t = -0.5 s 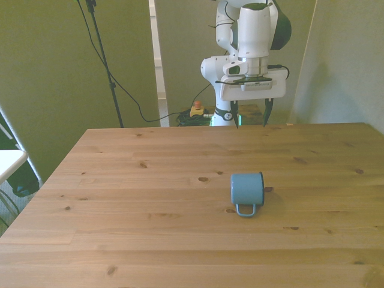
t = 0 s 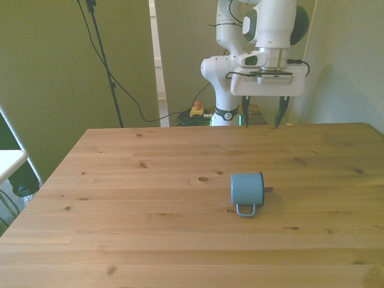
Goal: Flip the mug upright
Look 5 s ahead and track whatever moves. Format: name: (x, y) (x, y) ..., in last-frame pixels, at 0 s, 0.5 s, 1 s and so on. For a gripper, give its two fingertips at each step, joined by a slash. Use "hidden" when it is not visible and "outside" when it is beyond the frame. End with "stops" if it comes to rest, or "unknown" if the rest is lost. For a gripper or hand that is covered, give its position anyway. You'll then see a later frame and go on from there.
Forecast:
blue enamel mug: (247, 191) (247, 191) (247, 191) (247, 191) (247, 191) (247, 191) (247, 190) (247, 190) (256, 188) (269, 187) (286, 183)
gripper: (248, 124)/(275, 125) (255, 136)/(285, 145) (260, 156)/(289, 168) (246, 167)/(272, 183) (237, 166)/(261, 182) (236, 168)/(259, 184) (236, 170)/(257, 186) (239, 171)/(251, 180) (247, 175)/(248, 175) (255, 175)/(255, 175) (270, 180)/(270, 180)

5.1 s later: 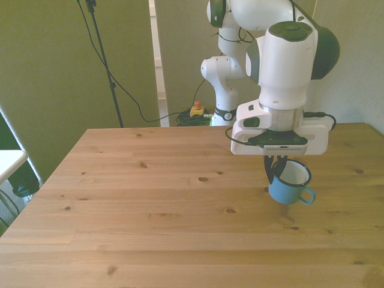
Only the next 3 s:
blue enamel mug: (290, 182) (277, 178) (264, 174) (261, 176) (264, 180) stops
gripper: (272, 179)/(272, 179) (254, 157)/(254, 157) (242, 165)/(242, 165) (247, 170)/(247, 170) (248, 175)/(248, 175) (249, 176)/(249, 176) (242, 172)/(250, 173)

